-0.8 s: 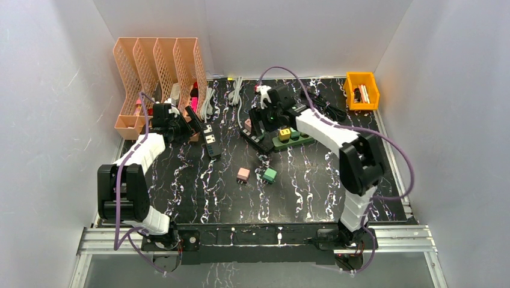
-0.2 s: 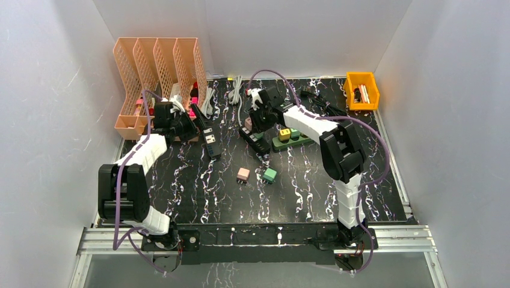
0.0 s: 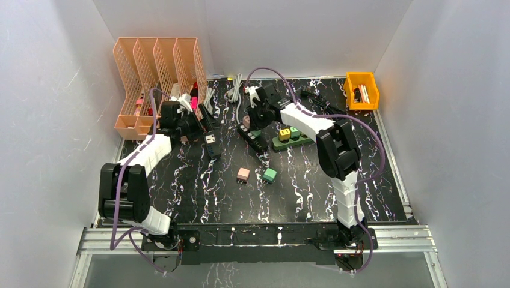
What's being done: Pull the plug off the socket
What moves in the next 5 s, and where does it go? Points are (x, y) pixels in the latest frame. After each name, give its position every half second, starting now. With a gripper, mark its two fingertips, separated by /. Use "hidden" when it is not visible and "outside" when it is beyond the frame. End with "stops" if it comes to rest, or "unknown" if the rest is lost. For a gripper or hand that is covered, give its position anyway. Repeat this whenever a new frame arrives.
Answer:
black power strip: (252, 139) (240, 127) (229, 118) (223, 118) (216, 119) (214, 119) (213, 118) (211, 116) (216, 118) stops
green plug: (256, 134) (246, 122) (238, 112) (238, 107) (284, 148) (293, 185) stops
pink plug: (248, 121) (238, 109) (229, 100) (226, 101) (220, 103) (222, 103) (221, 103) (220, 101) (225, 103) stops
coiled gray power cord: (235, 92) (228, 91) (222, 90) stops
robot's left gripper: (206, 133)/(221, 125) (225, 134)/(240, 128) (233, 135)/(247, 128) (233, 133)/(237, 131) (226, 135)/(230, 133) (223, 136)/(228, 134) (221, 136)/(226, 134) (218, 134)/(223, 132) (223, 136)/(229, 135) stops
robot's right gripper: (253, 128)/(256, 127) (241, 113)/(245, 112) (232, 109)/(236, 108) (236, 103)/(240, 103) (279, 143)/(283, 142) (289, 180)/(294, 180) (289, 184)/(296, 185) (283, 153)/(302, 150) (243, 117)/(260, 113) (228, 105)/(239, 103) (224, 106)/(226, 106)

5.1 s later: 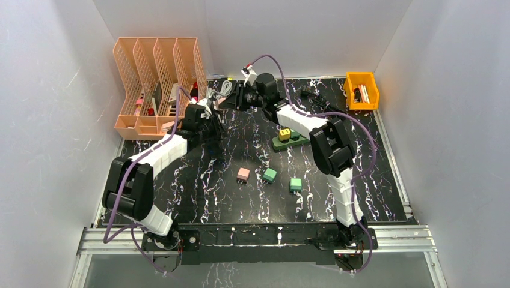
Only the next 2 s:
black power strip: (216, 119) (210, 125) (208, 122) (207, 126) (199, 111)
pink plug: (224, 103) (232, 103) (246, 134) (245, 154) (243, 157)
robot's left gripper: (222, 137)/(227, 136) (214, 141)/(220, 139) (212, 137)/(217, 136) (196, 143)/(215, 139) (179, 125)/(203, 121)
robot's right gripper: (221, 105)/(224, 105) (230, 106)/(234, 106) (243, 126)/(246, 125) (241, 158)/(245, 157) (256, 120)/(273, 115)

